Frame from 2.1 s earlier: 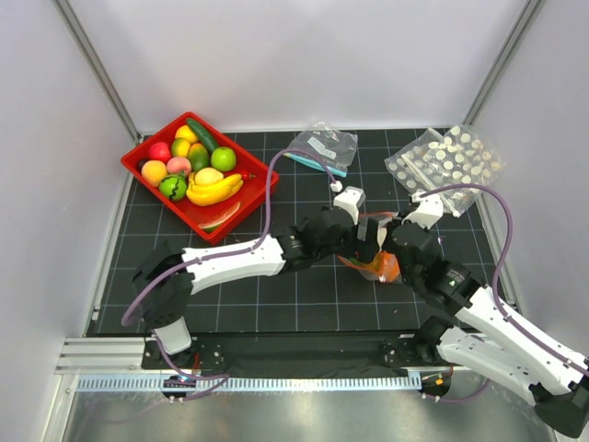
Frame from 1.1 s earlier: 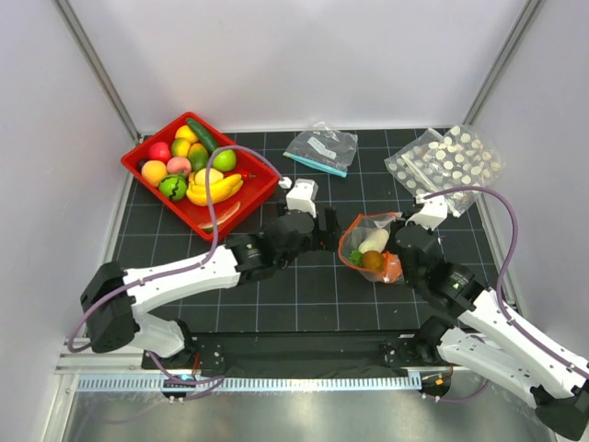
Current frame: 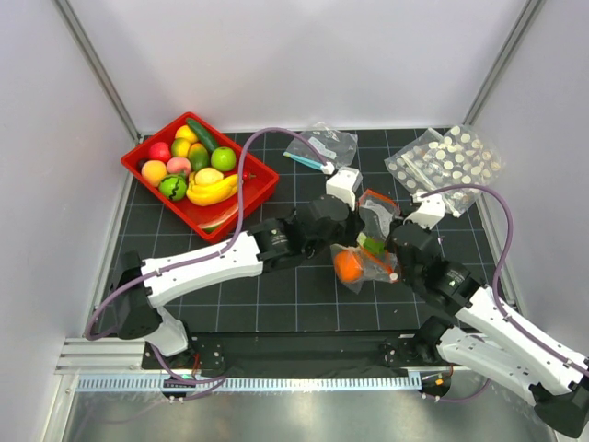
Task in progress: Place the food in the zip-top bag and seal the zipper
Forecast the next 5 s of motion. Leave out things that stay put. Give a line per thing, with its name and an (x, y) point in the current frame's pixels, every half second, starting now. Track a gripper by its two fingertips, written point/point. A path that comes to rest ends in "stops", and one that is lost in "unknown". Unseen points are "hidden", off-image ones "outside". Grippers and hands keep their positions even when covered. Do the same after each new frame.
clear zip-top bag with orange zipper: (368, 243) (384, 230) (375, 241) (371, 246) (370, 246) (369, 247) (369, 246) (368, 246) (354, 245) (331, 245) (306, 240)
orange toy fruit: (348, 266) (383, 252) (382, 262) (381, 267) (380, 267) (380, 268) (380, 267) (379, 267) (363, 266) (335, 268) (309, 267)
white toy radish with green leaves: (370, 243) (384, 226) (373, 239) (367, 246) (366, 246) (365, 247) (365, 247) (364, 246) (346, 246) (318, 248) (297, 243)
brown toy kiwi: hidden hidden hidden hidden hidden hidden hidden hidden (366, 246) (338, 245) (317, 245)
green toy fruit: (375, 246) (397, 214) hidden hidden hidden hidden hidden hidden hidden (339, 231) (319, 231)
robot's left gripper: (364, 223)/(364, 223) (349, 224)/(356, 226) (321, 226)/(353, 235) (271, 210)/(304, 211) (225, 197)/(256, 188) (237, 171)/(260, 165) (238, 167)/(260, 164) (261, 191)/(287, 192) (295, 221)/(320, 227) (305, 219)/(312, 221) (273, 199)/(273, 199)
robot's right gripper: (393, 224)/(393, 224) (407, 205)/(407, 205) (393, 222)/(393, 222) (393, 222)/(393, 222) (390, 221)/(390, 221) (388, 222)/(388, 222) (391, 221)/(391, 221) (391, 219)/(391, 219) (368, 215)/(368, 215) (335, 220)/(336, 220) (312, 251)/(325, 241)

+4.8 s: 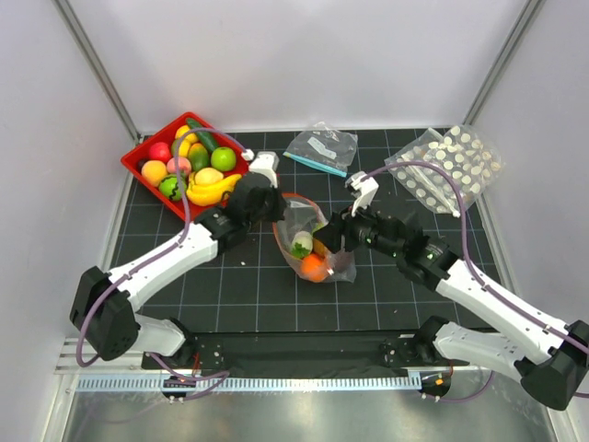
clear zip-top bag with orange zipper: (311, 241) (295, 237) (287, 234) (294, 236) (284, 232) (282, 239) (290, 254) (292, 260) (292, 261) (295, 265) (297, 270)
orange toy fruit: (314, 268) (299, 263) (293, 262) (299, 262) (288, 256) (285, 267) (303, 278) (307, 284) stops
white toy radish with green leaves: (302, 244) (286, 241) (280, 240) (279, 243) (267, 239) (266, 249) (278, 267) (281, 274) stops
brown toy kiwi: (321, 246) (308, 243) (302, 241) (304, 243) (291, 234) (289, 243) (301, 255) (303, 261) (304, 263) (306, 265) (306, 268)
green toy fruit: (321, 232) (314, 227) (309, 227) (304, 236) (282, 229) (277, 240) (289, 253) (292, 258) (292, 260) hidden hidden
robot's left gripper: (286, 203)/(286, 203) (271, 202)/(271, 202) (270, 205)/(270, 205) (261, 205)/(261, 205) (241, 195)/(241, 195) (222, 198)/(251, 199) (250, 187)/(279, 204) (303, 208)/(304, 240) (324, 237)/(320, 257) (323, 263)/(321, 271) (323, 262)/(323, 262)
robot's right gripper: (314, 234)/(327, 226) (304, 274)/(315, 260) (297, 269)/(300, 265) (312, 247)/(313, 245) (319, 248)/(321, 246) (324, 260)/(326, 259) (327, 260)/(328, 258) (326, 266)/(327, 264) (327, 266)/(328, 264) (330, 263)/(331, 261) (331, 262)/(335, 258)

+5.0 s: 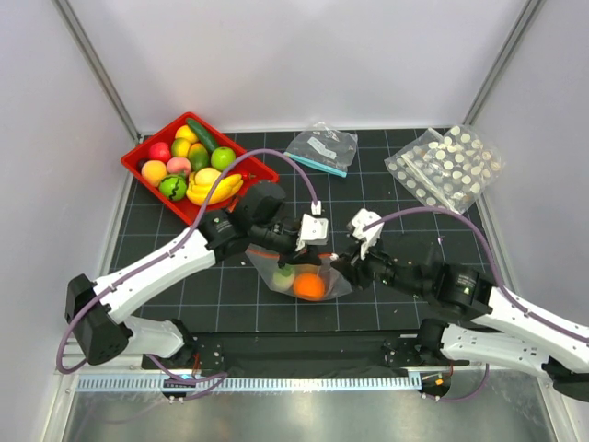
clear zip-top bag with orange zipper: (297, 270) (297, 272) (297, 276) (297, 276) (297, 278) (295, 276) (300, 276) (318, 274) (374, 257) (382, 248) (341, 235)
orange toy fruit: (309, 286) (310, 286) (309, 292) (309, 292) (308, 294) (307, 295) (316, 293) (338, 287) (393, 269) (397, 265) (347, 255)
white toy radish with green leaves: (283, 276) (284, 277) (283, 284) (283, 284) (281, 285) (281, 285) (288, 285) (308, 285) (357, 269) (361, 263) (315, 250)
brown toy kiwi: (306, 268) (307, 268) (307, 271) (307, 271) (307, 273) (306, 274) (315, 272) (331, 267) (379, 251) (384, 248) (335, 236)
robot's left gripper: (322, 263)/(322, 263) (321, 263)/(321, 263) (319, 261)/(319, 261) (319, 261)/(319, 261) (320, 256)/(320, 270) (328, 253)/(327, 264) (330, 257)/(330, 258) (324, 253)/(324, 253) (322, 250)/(322, 250) (323, 244)/(323, 245) (293, 231)/(293, 231)
robot's right gripper: (331, 262)/(336, 257) (324, 264)/(338, 248) (324, 263)/(336, 248) (323, 263)/(327, 258) (323, 264)/(323, 264) (320, 267)/(320, 267) (326, 264)/(326, 264) (349, 249)/(349, 249) (417, 218)/(417, 218) (434, 216)/(434, 216) (376, 212)/(376, 212)

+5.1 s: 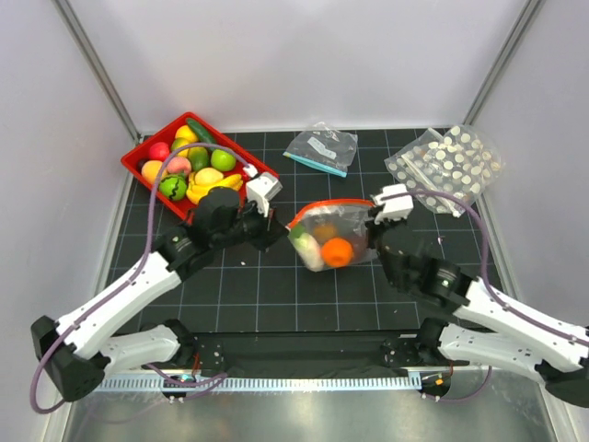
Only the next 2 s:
clear zip-top bag with orange zipper: (333, 233) (291, 223) (271, 216) (275, 227) (291, 249)
orange toy fruit: (337, 252) (297, 242) (278, 232) (279, 237) (284, 250)
white toy radish with green leaves: (306, 247) (267, 242) (249, 237) (257, 247) (273, 267)
brown toy kiwi: (325, 233) (286, 224) (268, 215) (271, 219) (283, 234)
robot's left gripper: (288, 230)/(288, 230) (248, 223)/(248, 223) (218, 214)/(219, 214) (188, 213)/(221, 203) (189, 220)/(223, 217)
robot's right gripper: (371, 210)/(371, 210) (322, 192)/(322, 192) (288, 172)/(291, 171) (285, 170)/(313, 164) (339, 201)/(370, 196)

